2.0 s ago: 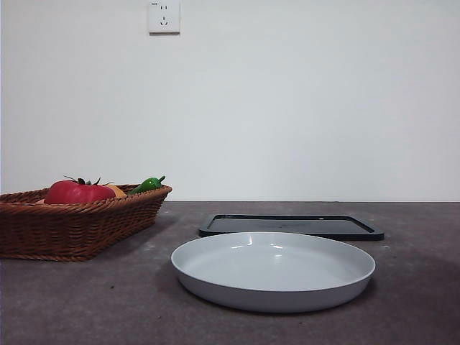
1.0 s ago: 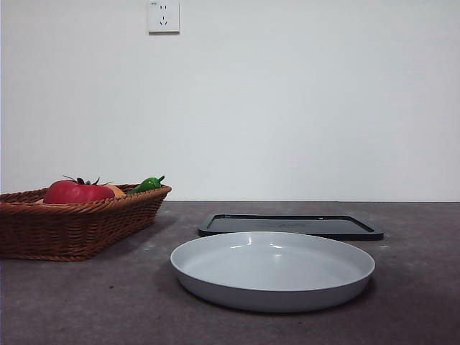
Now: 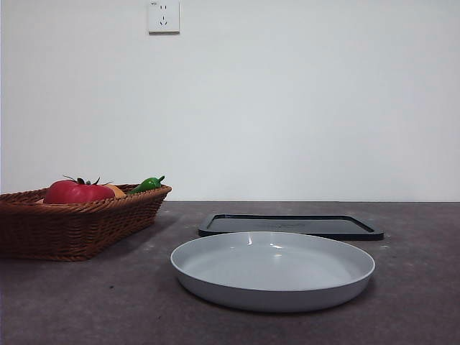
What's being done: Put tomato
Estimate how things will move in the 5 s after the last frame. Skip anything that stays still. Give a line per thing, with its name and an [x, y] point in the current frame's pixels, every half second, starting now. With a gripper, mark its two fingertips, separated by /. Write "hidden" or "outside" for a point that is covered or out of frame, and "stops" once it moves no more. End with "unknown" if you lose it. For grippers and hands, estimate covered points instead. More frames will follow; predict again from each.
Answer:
red tomato: [79, 204] [79, 204] [79, 204] [79, 204] [79, 204] [79, 204] [79, 204] [79, 204] [77, 205] [76, 205] [79, 189]
left gripper: outside outside outside outside [39, 11]/[0, 32] [79, 86]/[23, 107] [94, 149]/[41, 157] [101, 179]/[51, 182] [103, 191]/[48, 192] [103, 199]/[49, 200] [104, 183]/[55, 182]
right gripper: outside outside outside [410, 0]/[433, 11] [397, 0]/[429, 9] stops

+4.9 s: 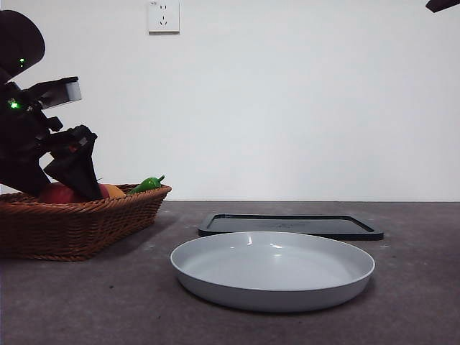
red tomato: [74, 205] [92, 149] [177, 134] [248, 158] [266, 226] [270, 235] [272, 236] stops
left gripper: [99, 200]/[50, 200] [116, 140]/[69, 139] [201, 122]/[153, 129] [274, 146]/[224, 153] [293, 216]/[241, 213] [297, 209]/[240, 213] [238, 130]/[184, 149] [129, 32]/[81, 75] [73, 6]/[28, 60] [61, 7]/[18, 62] [61, 7]/[19, 62]
right gripper: [397, 0]/[429, 9] [397, 0]/[429, 9] [399, 0]/[431, 11] [401, 0]/[433, 12] [403, 0]/[435, 14] [404, 0]/[436, 14] [404, 0]/[437, 15] [396, 0]/[428, 33] [370, 8]/[403, 55] [318, 54]/[356, 94] [253, 148]/[301, 169]

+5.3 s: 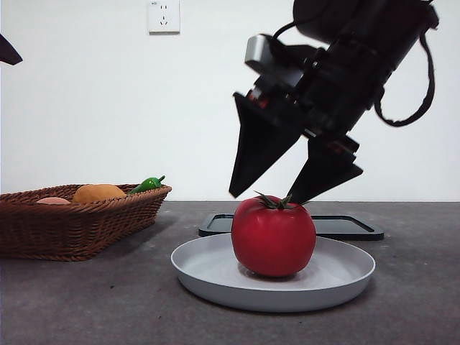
red tomato: [273, 236] [273, 235] [248, 147] [278, 156] [283, 189] [284, 203] stops
left gripper: [61, 7]/[19, 61] [61, 7]/[19, 61] [61, 7]/[19, 61] [61, 7]/[20, 61] [61, 7]/[20, 61] [61, 7]/[20, 61] [61, 7]/[20, 61] [61, 7]/[20, 61] [61, 7]/[20, 61] [54, 10]/[25, 48] [41, 16]/[34, 25]
right gripper: [234, 195]/[289, 203] [235, 243]/[296, 235] [220, 152]/[272, 151] [255, 159]/[295, 158] [261, 195]/[301, 192] [264, 195]/[308, 193] [287, 106]/[337, 115] [353, 0]/[398, 16] [410, 0]/[442, 6] outside [450, 0]/[451, 4]

